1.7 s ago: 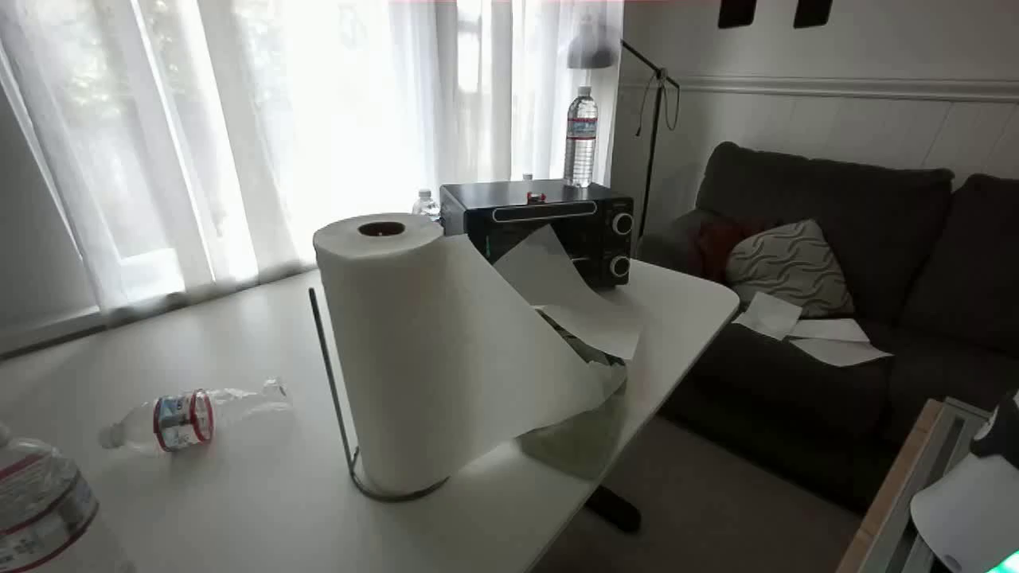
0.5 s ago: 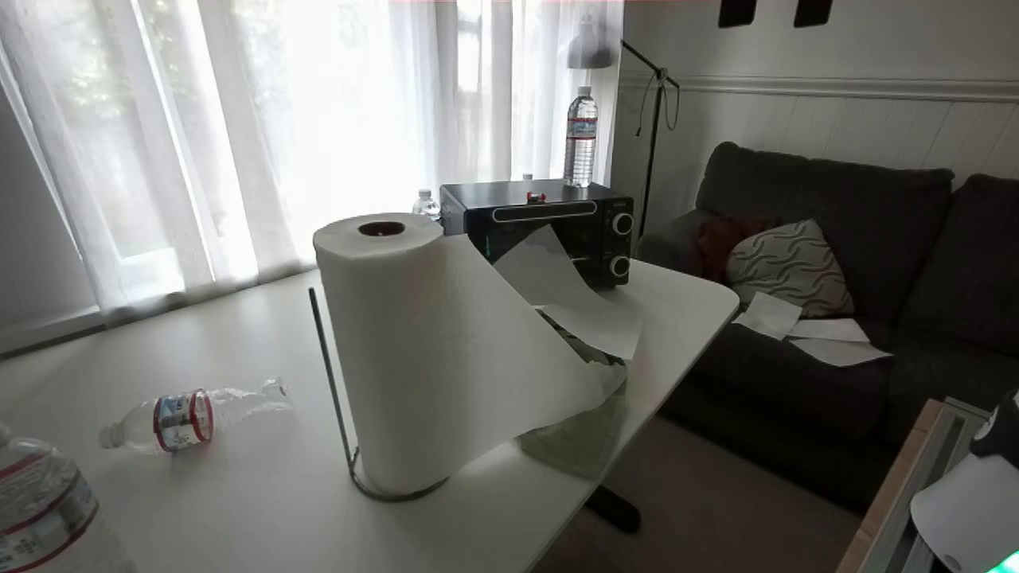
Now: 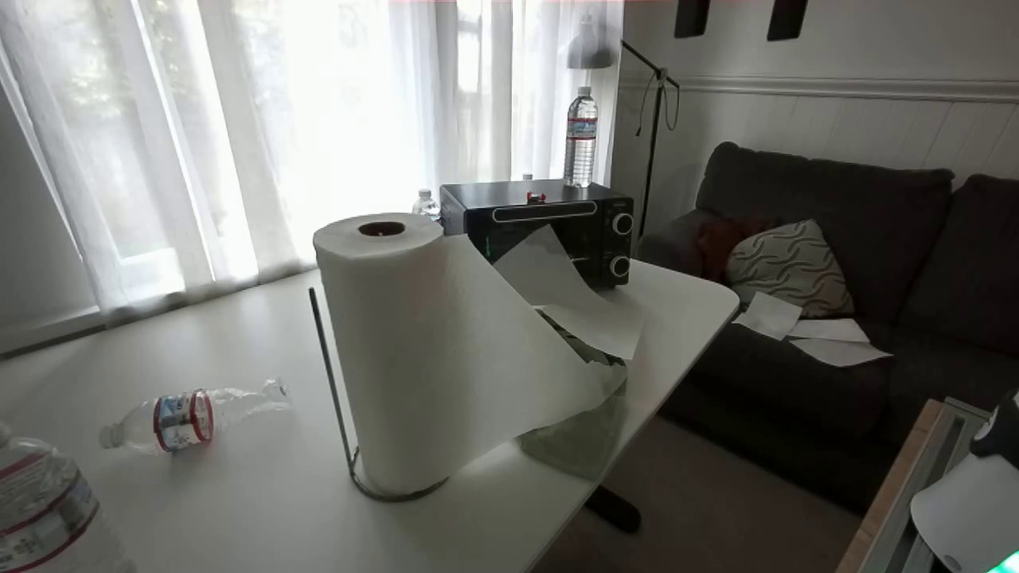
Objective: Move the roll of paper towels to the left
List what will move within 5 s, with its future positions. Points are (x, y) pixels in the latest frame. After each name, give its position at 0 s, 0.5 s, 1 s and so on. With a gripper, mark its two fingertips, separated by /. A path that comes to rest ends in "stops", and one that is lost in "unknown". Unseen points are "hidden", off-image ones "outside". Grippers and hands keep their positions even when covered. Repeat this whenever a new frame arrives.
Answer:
gripper: (778, 40)/(691, 39) (703, 75)/(592, 56) (633, 138)/(515, 123) (598, 183)/(488, 172) (595, 179)/(485, 168) (595, 179)/(485, 167) (587, 185)/(479, 173) (562, 207)/(458, 192) (539, 223)/(441, 205) (512, 235)/(418, 213) (494, 242)/(401, 219)

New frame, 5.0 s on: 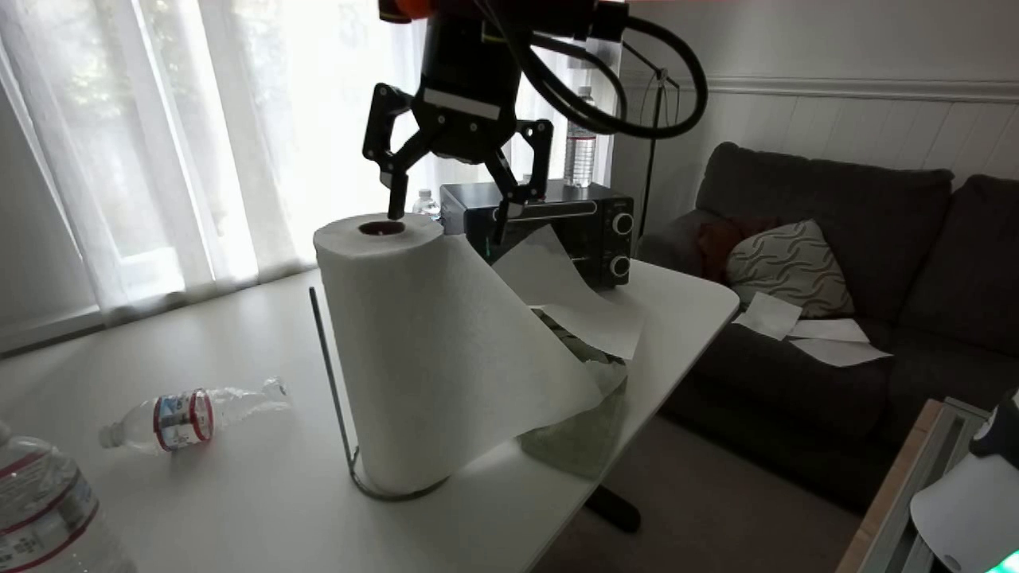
white paper towel roll on holder: (408, 357) (409, 357) (411, 357) (410, 355) (399, 349) (375, 339) (341, 330) (310, 322) (306, 327) (271, 343) (245, 355)
empty clear plastic bottle with red label: (194, 417) (194, 417) (194, 417) (194, 417) (194, 417) (189, 418) (179, 419) (169, 420) stops
gripper: (494, 242)/(401, 219) (480, 248)/(392, 226) (463, 256)/(400, 240) (438, 255)/(415, 249) (417, 252)/(405, 249) (377, 240)/(367, 236) (325, 233)/(317, 227) (307, 234)/(300, 229) (302, 239)/(295, 233) (257, 248)/(251, 242) (228, 258)/(217, 242)

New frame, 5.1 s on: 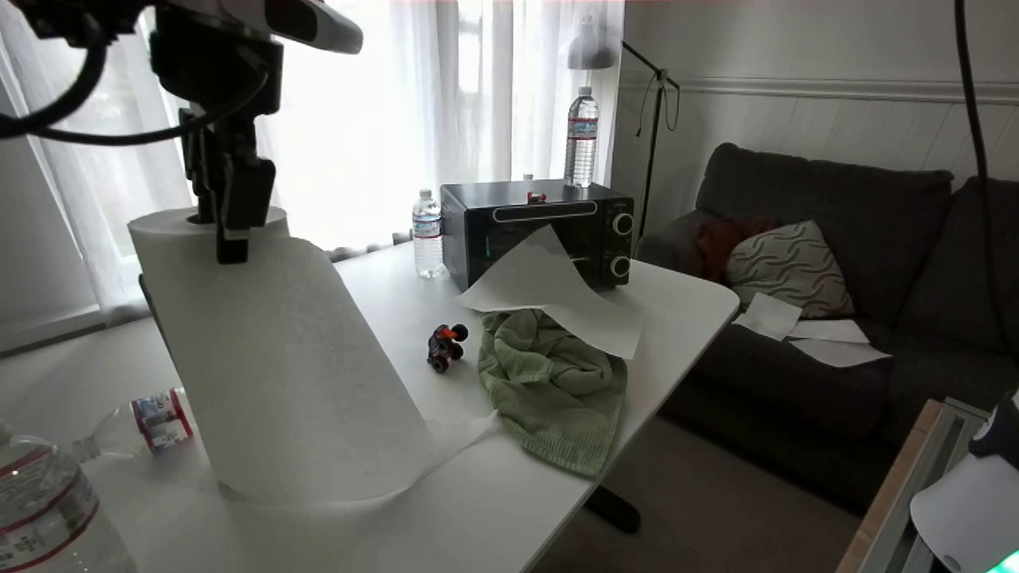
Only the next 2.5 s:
gripper: (231, 260)/(215, 237) (235, 242)/(204, 198) (263, 212)/(215, 171) (399, 150)/(295, 141) (557, 107)/(434, 137) (662, 67)/(567, 122)

